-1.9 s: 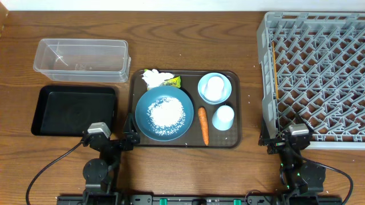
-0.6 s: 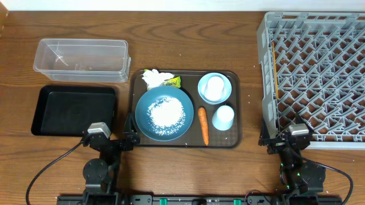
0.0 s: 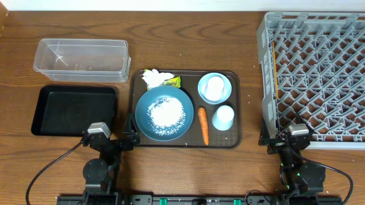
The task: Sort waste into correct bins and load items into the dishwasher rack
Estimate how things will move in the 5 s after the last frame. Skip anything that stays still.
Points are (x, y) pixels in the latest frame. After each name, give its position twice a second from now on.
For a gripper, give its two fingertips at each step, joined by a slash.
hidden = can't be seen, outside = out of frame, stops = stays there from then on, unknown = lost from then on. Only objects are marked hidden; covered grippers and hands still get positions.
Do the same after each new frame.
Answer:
robot's left gripper: (103, 118)/(130, 115) (103, 118)/(130, 115) (103, 118)/(130, 115) (127, 119)/(144, 119) (145, 127)/(158, 130) (127, 138)/(148, 137) (130, 135)/(152, 138) (133, 146)/(156, 142) (140, 137)/(163, 133) (155, 133)/(181, 133) (162, 125)/(190, 128)

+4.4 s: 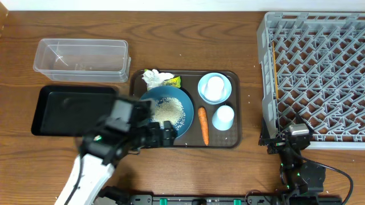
dark blue plate: (164, 113) (164, 113) (164, 113) (164, 113) (164, 113) (164, 113) (164, 113) (164, 113) (163, 113) (158, 118) (153, 119)
pile of white rice: (166, 113) (166, 113) (166, 113) (166, 113) (166, 113) (166, 113) (166, 113) (166, 113) (165, 114) (160, 118) (156, 120)
robot's left gripper: (152, 135)/(178, 133) (162, 126)/(189, 129) (170, 126)/(196, 133) (169, 125)/(193, 132) (175, 125)/(195, 131) (175, 124)/(193, 130) (179, 125)/(190, 129) (181, 125)/(189, 128) (180, 127)/(187, 130) (183, 127)/(184, 127) (180, 127)/(181, 127)

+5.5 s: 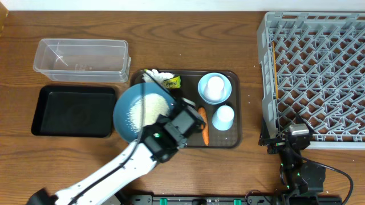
dark blue plate: (145, 113) (105, 106) (91, 99) (81, 92) (75, 91) (71, 95) (71, 94) (72, 94) (71, 93) (70, 90) (72, 88)
pile of white rice: (149, 113) (106, 109) hidden (84, 104) (81, 107) (77, 112) (73, 117) (73, 120) stops
robot's left gripper: (173, 121)/(173, 121) (135, 104)/(136, 104) (112, 90)/(113, 89) (110, 73)/(110, 73) (92, 73)/(92, 73) (81, 75)/(81, 75) (69, 75)/(69, 75) (66, 76)/(66, 75) (66, 78)/(66, 78) (60, 71)/(60, 70) (62, 72)/(62, 72)

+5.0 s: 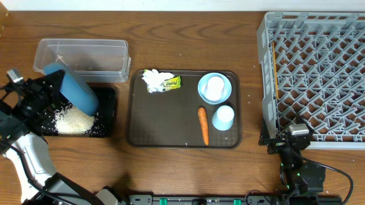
dark blue plate: (72, 88) (66, 80) (76, 81) (110, 81) (132, 93) (152, 108) (155, 114) (155, 117) stops
robot's left gripper: (62, 72)/(62, 72) (63, 68)/(63, 67) (75, 70)/(75, 70) (113, 74)/(113, 74) (158, 93)/(159, 93) (183, 115)/(183, 115) (181, 125)/(184, 126) (174, 127)/(186, 130) (161, 125)/(189, 131) (175, 147)/(202, 154) (181, 159)/(208, 163)

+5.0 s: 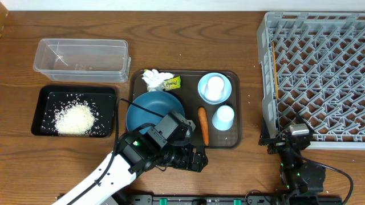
robot's left gripper: (181, 159)/(208, 163) (166, 138)/(195, 141) (149, 124)/(179, 125) (145, 112)/(174, 111) (147, 79)/(176, 83) (150, 69)/(176, 73) (140, 71)/(164, 71) (143, 76)/(165, 77) (147, 75)/(162, 76) (154, 75)/(155, 75) (147, 48)/(148, 48)

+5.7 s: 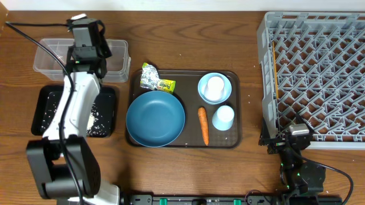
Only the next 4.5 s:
yellow-green foil wrapper: (156, 80) (156, 80) (156, 80) (156, 80) (157, 80) (157, 81) (158, 81) (159, 80) (151, 72) (103, 56)
robot's left gripper: (81, 46)/(92, 42) (94, 41)/(122, 34) (143, 61)/(170, 57) (145, 70)/(166, 55) (139, 73)/(158, 57) (140, 73)/(157, 60) (143, 70)/(156, 61) (147, 67)/(153, 64) (150, 46)/(151, 46) (101, 32)/(101, 31)

